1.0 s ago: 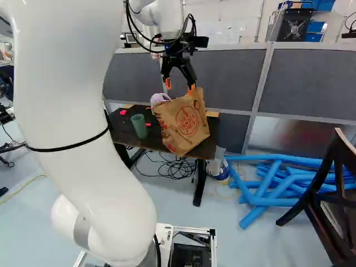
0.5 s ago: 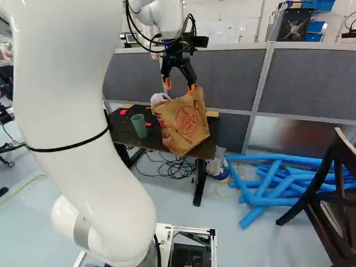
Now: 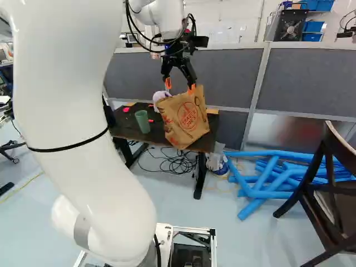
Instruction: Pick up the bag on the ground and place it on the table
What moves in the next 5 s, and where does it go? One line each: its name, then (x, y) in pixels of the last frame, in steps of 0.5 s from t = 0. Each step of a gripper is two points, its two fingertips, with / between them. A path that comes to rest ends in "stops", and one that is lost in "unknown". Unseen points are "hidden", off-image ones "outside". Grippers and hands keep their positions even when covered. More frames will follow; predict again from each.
black gripper with orange fingertips: (169, 88)/(191, 93) (169, 88)/(191, 93) (169, 88)/(191, 93) (169, 88)/(191, 93) (169, 88)/(191, 93) (169, 89)/(191, 93) (168, 91)/(191, 96) (167, 95)/(190, 99) (166, 100)/(189, 104) (164, 105)/(188, 110) (162, 111)/(186, 116)

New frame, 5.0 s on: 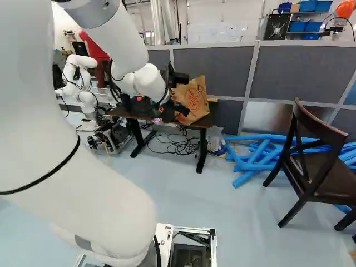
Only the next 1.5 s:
black gripper with orange fingertips: (162, 111)/(186, 116) (161, 116)/(185, 120) (159, 120)/(184, 124) (159, 123)/(183, 127)

